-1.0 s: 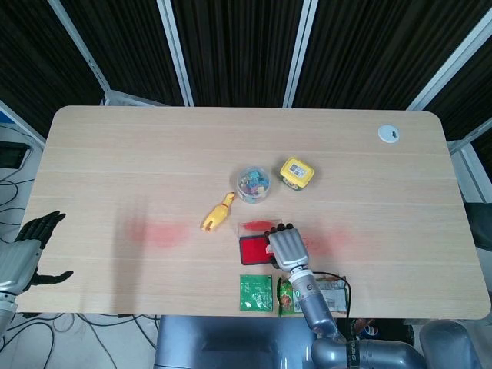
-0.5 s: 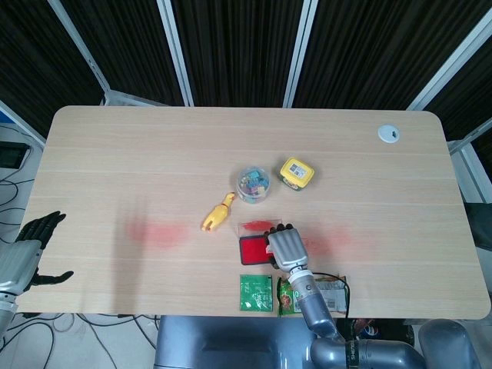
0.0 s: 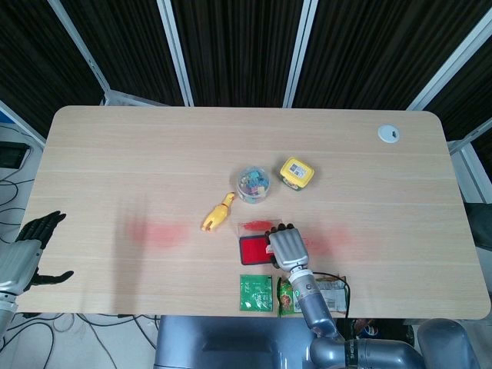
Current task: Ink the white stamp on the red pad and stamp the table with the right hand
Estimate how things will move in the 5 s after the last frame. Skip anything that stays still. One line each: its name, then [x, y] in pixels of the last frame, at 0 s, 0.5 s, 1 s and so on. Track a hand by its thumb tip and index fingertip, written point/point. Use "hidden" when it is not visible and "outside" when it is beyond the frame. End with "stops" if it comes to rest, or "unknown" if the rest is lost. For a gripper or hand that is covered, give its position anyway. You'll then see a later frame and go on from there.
white stamp: [272, 249] [272, 249] [271, 250] [268, 250] [262, 251] [260, 251] [258, 251] [259, 250] [260, 251] [266, 249] [290, 238]
right robot hand: [273, 254]/[271, 243] [274, 255]/[272, 243] [272, 255]/[271, 244] [269, 255]/[268, 244] [263, 256]/[261, 245] [260, 255]/[258, 245] [259, 255]/[257, 245] [260, 255]/[258, 245] [261, 255]/[259, 245] [267, 253]/[265, 243] [291, 243]/[290, 233]

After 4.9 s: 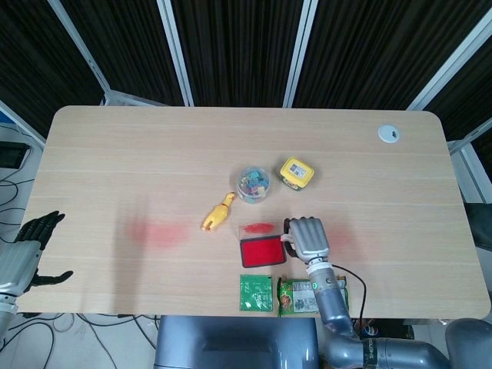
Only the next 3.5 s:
white stamp: [288, 238] [298, 239] [305, 241] stops
right robot hand: [289, 243]/[288, 233] [299, 245]/[299, 235] [306, 246]/[307, 236] [307, 247]/[309, 237] [308, 247]/[309, 238] [308, 247]/[309, 238] [308, 249]/[308, 236] [306, 255]/[306, 223]

